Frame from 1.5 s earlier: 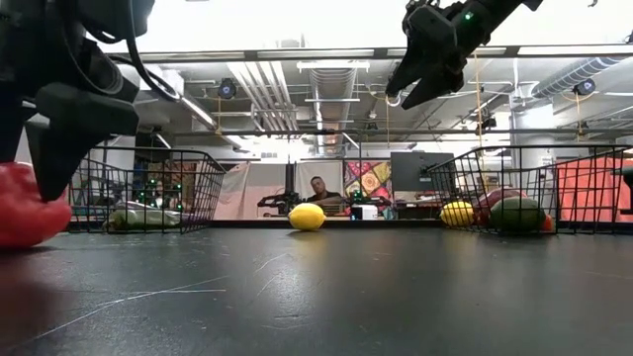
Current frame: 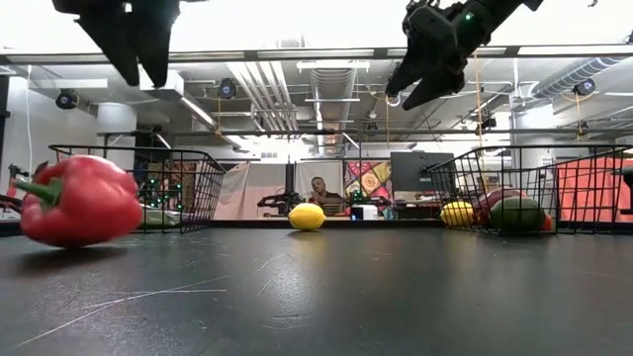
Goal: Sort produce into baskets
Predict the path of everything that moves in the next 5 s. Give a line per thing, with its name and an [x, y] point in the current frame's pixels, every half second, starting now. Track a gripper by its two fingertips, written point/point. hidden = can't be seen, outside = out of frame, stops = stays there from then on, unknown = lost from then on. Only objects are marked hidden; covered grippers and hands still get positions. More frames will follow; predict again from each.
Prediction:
red bell pepper: [80, 202] [82, 203] [83, 205] [83, 205] [83, 205] [87, 205] [93, 206] [143, 129] [187, 64] [180, 108] [176, 161]
left gripper: [159, 87]/[135, 86] [138, 102]/[101, 99] [118, 118]/[67, 112] [115, 142]/[63, 134] [112, 165]/[59, 155] [112, 190]/[55, 175] [114, 214]/[52, 193] [159, 135]/[110, 120] [199, 67]/[163, 56] [193, 113]/[158, 101] [189, 165]/[152, 157]

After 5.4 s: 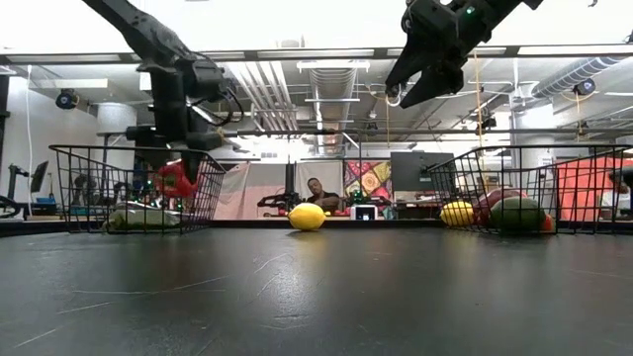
red bell pepper: [179, 179] [184, 194] [186, 198] [186, 204] stops
left gripper: [193, 184]/[158, 174] [198, 197]/[164, 186] [199, 182]/[164, 175] [204, 136]/[170, 139] [215, 71]/[192, 90] [209, 33]/[192, 67] [214, 44]/[197, 74] [228, 42]/[211, 70] [232, 39]/[215, 69] stops
right gripper: [385, 89]/[402, 108] [385, 86]/[402, 107] [386, 82]/[403, 108] [397, 59]/[410, 98] [439, 2]/[460, 64] [473, 8]/[556, 82] outside outside outside outside outside

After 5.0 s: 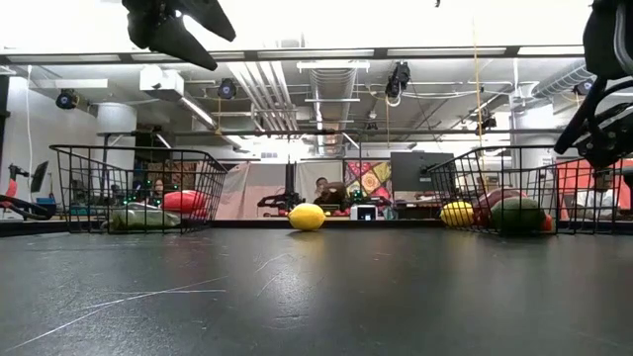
orange carrot: hidden hidden [520, 123] [464, 91] [371, 38] [314, 10] [302, 26] [267, 58] [216, 98] [165, 138] [167, 189]
left gripper: [233, 40]/[217, 68] [236, 39]/[217, 67] [250, 15]/[248, 43] [276, 0]/[284, 21] [304, 0]/[309, 9] [319, 0]/[322, 2] [317, 4]/[316, 13] [296, 33]/[287, 48] [238, 91]/[223, 95] [181, 149]/[158, 141] [187, 150]/[165, 144]
right gripper: outside outside [469, 103]/[514, 99] [426, 75]/[461, 72] [354, 28]/[372, 27] [314, 0]/[321, 0] [316, 0]/[324, 0] outside outside [376, 0]/[374, 0] [371, 0]/[370, 0]

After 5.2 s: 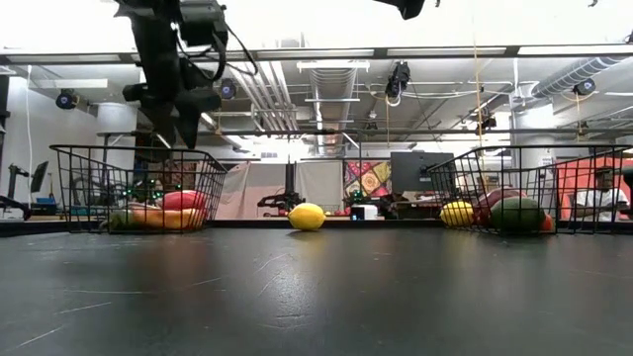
white radish: hidden hidden hidden hidden hidden hidden hidden [14, 164] hidden [242, 1] [253, 3]
left gripper: [191, 149]/[172, 146] [181, 111]/[163, 124] [99, 30]/[86, 82] outside outside outside outside [12, 170]/[0, 163] outside outside [247, 0]/[245, 0]
right gripper: [370, 0]/[368, 0] [342, 0]/[337, 3] [342, 0]/[338, 7] [342, 0]/[339, 12] [342, 0]/[339, 13] [342, 0]/[339, 13] [342, 0]/[340, 12] [342, 0]/[340, 11] [332, 2]/[331, 21] [318, 2]/[319, 34] [311, 0]/[310, 28]

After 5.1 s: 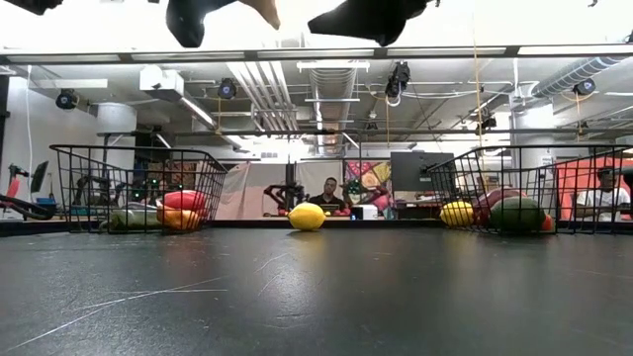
white radish: [255, 4] [282, 4] [263, 31] [210, 97] [167, 153] [159, 193] [156, 210] stops
left gripper: [247, 0]/[245, 0] [259, 0]/[257, 0] [258, 24]/[248, 27] [229, 93]/[204, 93] [196, 129]/[168, 123] [217, 93]/[198, 98] [217, 43]/[205, 60] [205, 18]/[196, 40] [198, 28]/[188, 42] [195, 35]/[184, 45] [194, 39]/[183, 49]
right gripper: [309, 0]/[308, 27] [270, 8]/[281, 36] [291, 24]/[303, 35] [321, 50]/[341, 53] [329, 58]/[348, 65] [354, 73]/[368, 86] [363, 85]/[370, 98] [329, 101]/[334, 106] [312, 165]/[316, 166] [304, 199]/[310, 198] [302, 206]/[309, 204]

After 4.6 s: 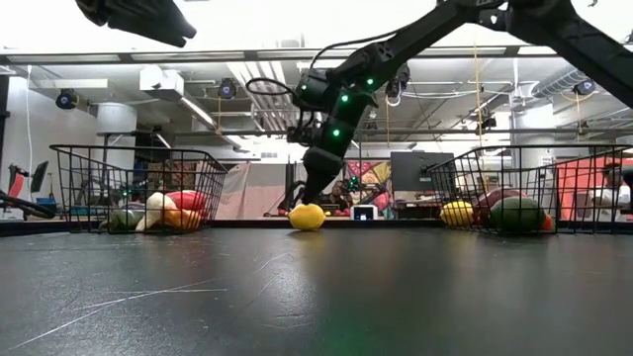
yellow lemon: [307, 217] [306, 212] [305, 208] [358, 139] [453, 99] [517, 137] [534, 167] [535, 200] [537, 215] [529, 216] [529, 216]
black wire basket: [530, 189] [530, 189] [530, 189] [530, 189] [530, 189] [530, 189] [530, 189] [529, 189] [522, 188] [514, 188] [514, 188]
dark green avocado: [517, 215] [517, 215] [517, 215] [517, 215] [517, 215] [517, 215] [517, 215] [516, 215] [509, 215] [493, 215] [493, 215]
small red fruit: [539, 221] [539, 221] [539, 221] [539, 221] [539, 221] [539, 221] [542, 221] [558, 221] [574, 221] stops
left gripper: [195, 36]/[184, 45] [194, 40]/[182, 50] [193, 44]/[181, 55] [196, 42]/[182, 55] [199, 37]/[185, 52] [200, 35]/[186, 51] [200, 34]/[186, 50] [201, 31]/[188, 50] [202, 20]/[192, 48] [209, 1]/[199, 39] [220, 0]/[222, 1]
right gripper: [303, 204]/[310, 203] [302, 207]/[309, 205] [302, 210]/[309, 207] [352, 140]/[366, 136] [442, 103]/[465, 95] [504, 145]/[526, 131] [520, 170]/[541, 155] [503, 168]/[529, 155] [451, 136]/[476, 139] [410, 57]/[424, 95] [514, 0]/[535, 84]

